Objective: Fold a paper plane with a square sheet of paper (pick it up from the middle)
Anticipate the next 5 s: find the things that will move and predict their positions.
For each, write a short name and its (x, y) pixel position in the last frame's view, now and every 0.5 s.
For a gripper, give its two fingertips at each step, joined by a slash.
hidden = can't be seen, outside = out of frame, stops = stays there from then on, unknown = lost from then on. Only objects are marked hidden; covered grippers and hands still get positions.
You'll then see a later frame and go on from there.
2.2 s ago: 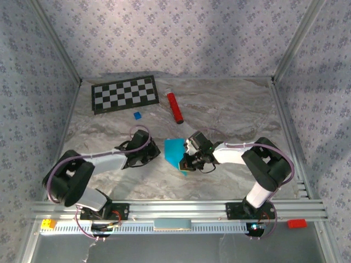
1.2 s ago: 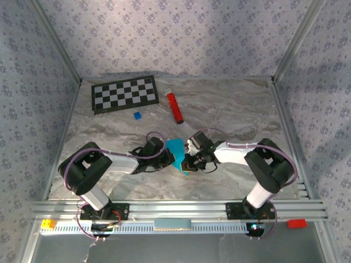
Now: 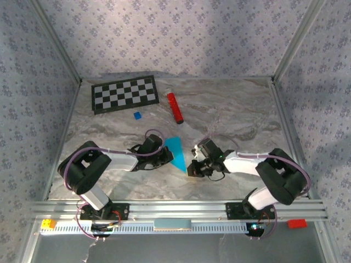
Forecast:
robot's left gripper: (173, 157)/(173, 157) (175, 155)/(175, 155) (175, 154)/(176, 154) (180, 160)/(180, 160) (179, 161)/(179, 161) (170, 157)/(170, 157) (162, 156)/(162, 156) (163, 152)/(164, 152) (164, 151)/(168, 149) (163, 150)/(167, 147) (161, 150)/(167, 146)
robot's right gripper: (188, 174)/(189, 174) (183, 160)/(184, 161) (185, 166)/(185, 166) (185, 167)/(185, 167) (185, 167)/(185, 167) (185, 167)/(185, 167) (185, 167)/(185, 167) (193, 156)/(195, 157) (185, 155)/(189, 156) (184, 157)/(186, 157) (184, 155)/(184, 155)

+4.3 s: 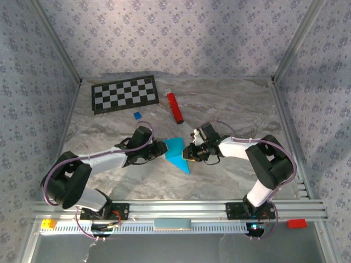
robot's left gripper: (164, 150)/(168, 148) (162, 149)/(167, 146) (162, 151)/(169, 146) (164, 152)/(170, 147) (168, 149)/(173, 145) (171, 146)/(171, 146) (168, 147)/(168, 147) stops
robot's right gripper: (183, 157)/(187, 157) (184, 157)/(185, 157) (185, 156)/(185, 156) (185, 154)/(185, 154) (185, 154)/(185, 154) (186, 155)/(186, 155) (191, 153)/(197, 154) (198, 151)/(205, 150) (189, 156)/(196, 152) (183, 163)/(188, 157) (176, 164)/(181, 158)

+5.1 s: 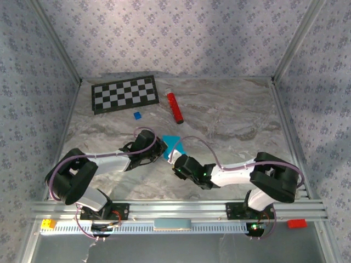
robot's right gripper: (177, 164)/(181, 158) (181, 161)/(182, 159) (182, 160)/(182, 159) (181, 161)/(183, 159) (181, 162)/(184, 159) (180, 161)/(183, 158) stops

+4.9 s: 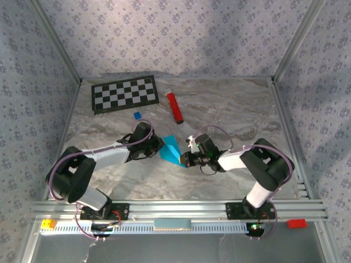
robot's left gripper: (163, 144)/(165, 143) (166, 148)/(167, 148) (167, 150)/(167, 150) (166, 150)/(166, 150) (165, 150)/(165, 150) (172, 143)/(173, 142) (174, 145)/(174, 145) stops

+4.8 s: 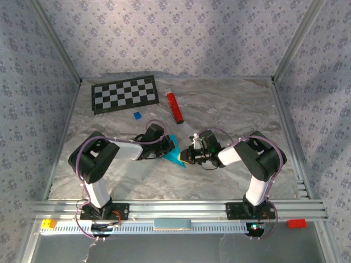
robot's right gripper: (179, 158)/(179, 158) (179, 158)/(180, 158) (180, 160)/(182, 160) (182, 161)/(182, 161) (183, 162)/(185, 162) (184, 162)/(186, 163) (186, 165)/(187, 165) (187, 166)/(188, 166) (188, 166)/(188, 166) (189, 168)/(189, 168) (191, 165)/(192, 165)

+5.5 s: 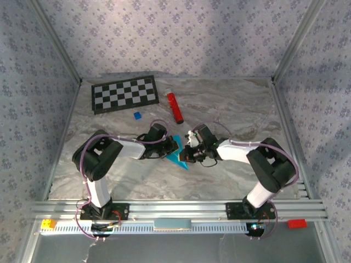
robot's left gripper: (179, 147)/(179, 147) (179, 147)/(179, 147) (179, 147)/(179, 147) (179, 147)/(179, 147) (179, 147)/(179, 147) (179, 147)/(179, 147) (178, 147)/(178, 147) (180, 152)/(180, 152) (179, 151)/(179, 151) (171, 143)/(171, 143) (165, 138)/(165, 138)
robot's right gripper: (179, 159)/(180, 159) (182, 163)/(182, 163) (187, 169)/(187, 169) (183, 157)/(183, 157) (180, 157)/(180, 157) (180, 159)/(181, 159) stops

